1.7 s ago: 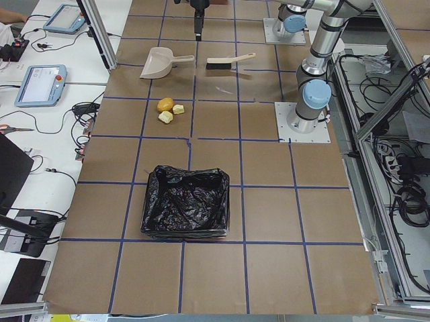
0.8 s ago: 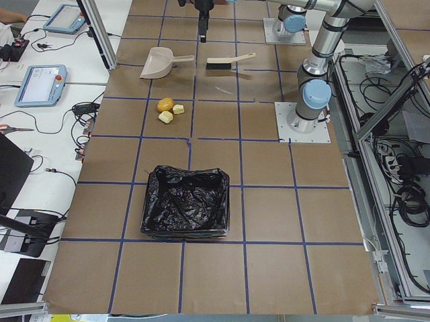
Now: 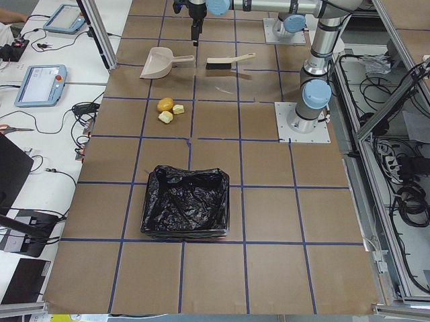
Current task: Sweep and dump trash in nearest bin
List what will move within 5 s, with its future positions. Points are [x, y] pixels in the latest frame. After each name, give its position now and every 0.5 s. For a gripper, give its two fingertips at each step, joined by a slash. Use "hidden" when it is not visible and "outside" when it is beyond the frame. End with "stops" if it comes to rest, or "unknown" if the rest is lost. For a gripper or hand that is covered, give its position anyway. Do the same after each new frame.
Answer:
beige dustpan: [163, 62] [163, 62] [163, 62] [163, 62] [163, 62] [163, 62] [160, 61] [158, 61] [155, 63] [153, 66] [158, 74]
robot's left gripper: [196, 47]/[200, 35] [186, 49]/[191, 38] [181, 54]/[186, 43] [185, 58]/[189, 47] [184, 61]/[189, 51] [185, 64]/[189, 55] [186, 63]/[188, 59] [182, 61]/[183, 57] [177, 57]/[179, 52] [177, 64]/[180, 60] [185, 67]/[189, 64]
robot's right gripper: outside outside outside outside outside outside outside [211, 2]/outside [220, 13]/[219, 5] [225, 19]/[222, 11] [231, 33]/[228, 24]

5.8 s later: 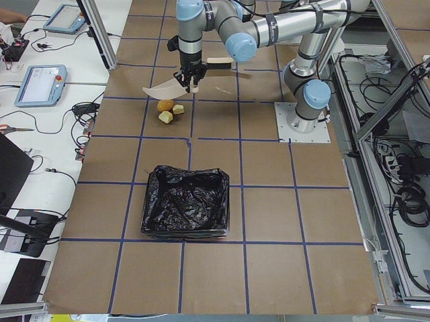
beige dustpan: [169, 89] [169, 105] [166, 115] [163, 125] [160, 134] [160, 134] [159, 135] [162, 134] [164, 132] [165, 129] [166, 128]
hand brush with black bristles: [227, 62] [227, 62] [227, 62] [227, 62] [226, 61] [218, 56] [211, 51] [200, 51] [193, 59] [194, 70] [200, 77]
robot's left gripper: [188, 92]/[195, 89] [187, 113]/[194, 110] [176, 137]/[183, 135] [166, 145]/[173, 144] [162, 148]/[170, 147] [156, 151]/[164, 150] [155, 153]/[163, 153] [157, 153]/[164, 153] [160, 150]/[167, 150] [159, 147]/[167, 148] [160, 146]/[168, 147]
robot's right gripper: [237, 50]/[237, 41] [243, 61]/[240, 52] [244, 63]/[241, 54] [244, 64]/[241, 55] [243, 63]/[241, 57] [240, 61]/[239, 58] [229, 53]/[229, 51] [215, 52]/[215, 49] [208, 63]/[209, 61] [208, 79]/[210, 76] [214, 86]/[216, 83]

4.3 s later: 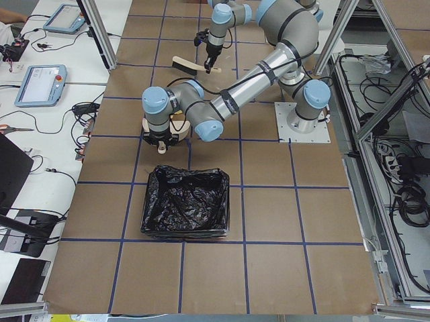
hand brush with black bristles: [192, 66] [198, 74] [201, 81] [198, 87] [192, 91] [187, 95] [184, 99] [181, 102] [179, 106] [175, 98] [169, 86]
pale yellow chunk: [178, 109] [178, 109] [179, 109] [180, 109] [181, 110] [181, 110] [182, 113] [184, 116] stops
robot's right gripper: [207, 75]/[209, 72] [210, 84]/[213, 81] [215, 89]/[218, 85] [211, 94]/[213, 90] [206, 98]/[208, 95] [203, 99]/[205, 95] [199, 99]/[200, 96] [197, 102]/[197, 98] [196, 102]/[193, 99] [190, 99]/[187, 96] [185, 84]/[182, 81]

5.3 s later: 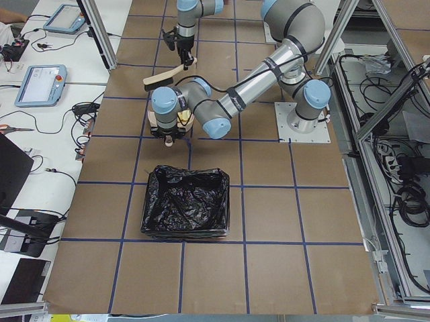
beige dustpan: [170, 123] [169, 123] [168, 125] [167, 127] [162, 128] [160, 132] [159, 138] [171, 159] [183, 180] [194, 200] [194, 203]
hand brush with black bristles: [166, 77] [185, 63] [201, 61] [218, 62] [217, 64] [217, 65] [218, 64] [219, 65] stops
orange-brown potato-shaped lump: hidden hidden hidden [165, 123] [164, 124] [163, 129] [163, 137] [174, 158] [186, 181] [197, 200] [197, 204]
pale yellow chunk: [178, 119] hidden hidden hidden [166, 117] [165, 120] [162, 126] [171, 145] [180, 167] [189, 186] [191, 191]
pale yellow chunk: [185, 115] [185, 115] hidden hidden hidden hidden [173, 120] [179, 137] [187, 156] [194, 173] [198, 179]
robot's left gripper: [166, 141]/[173, 141] [168, 138]/[175, 138] [170, 139]/[178, 138] [170, 138]/[177, 137] [171, 139]/[178, 138] [176, 142]/[183, 140] [183, 155]/[191, 150] [194, 167]/[200, 161] [221, 195]/[226, 187] [235, 218]/[240, 209] [230, 218]/[235, 210]
robot's right gripper: [185, 72]/[182, 68] [201, 60]/[201, 57] [227, 51]/[227, 47] [234, 62]/[234, 59] [233, 67]/[233, 64] [232, 66]/[231, 63] [233, 65]/[233, 62] stops

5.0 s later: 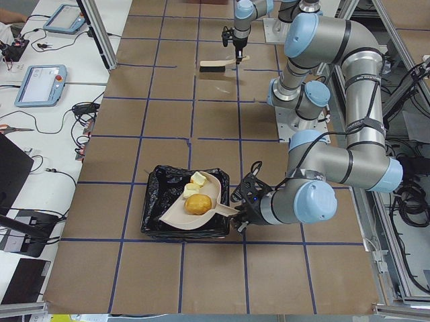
beige dustpan: [194, 203] [195, 208] [195, 212] [195, 213] [189, 197] [181, 173] [168, 135] [155, 98] [152, 80] [154, 71] [157, 64]
orange-brown potato-shaped lump: [198, 204] [189, 201] [181, 198] [182, 204] [191, 205] [203, 203] [201, 204] stops
pale yellow chunk: [191, 191] [185, 191] [180, 192] stops
pale yellow chunk: [198, 179] [196, 184] [193, 188] [191, 191] stops
robot's left gripper: [230, 218]/[236, 210] [229, 223]/[235, 215] [222, 218]/[229, 211] [219, 213]/[227, 207] [215, 197]/[223, 191] [210, 170]/[218, 164] [180, 122]/[188, 117] [167, 88]/[174, 84] [164, 74]/[170, 70] [169, 61]/[173, 57] [172, 52]/[175, 48]
robot's right gripper: [236, 66]/[236, 62] [236, 67]/[236, 62] [235, 67]/[235, 59] [226, 60]/[226, 52] [218, 45]/[218, 37] [212, 26]/[211, 17] [209, 1]/outside outside stops

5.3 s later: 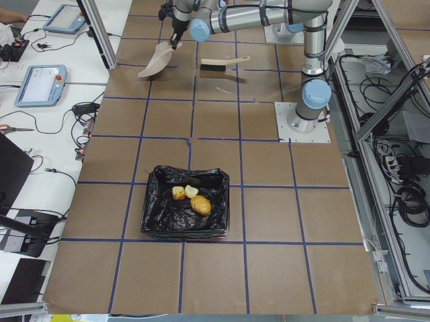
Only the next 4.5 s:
robot's left gripper: [174, 50]/[177, 46] [174, 49]/[176, 45] [176, 52]/[178, 49] [179, 54]/[181, 50] [182, 55]/[184, 51] [183, 55]/[185, 52] [187, 59]/[189, 55] [189, 59]/[190, 55] [187, 58]/[191, 48] [179, 60]/[183, 48]

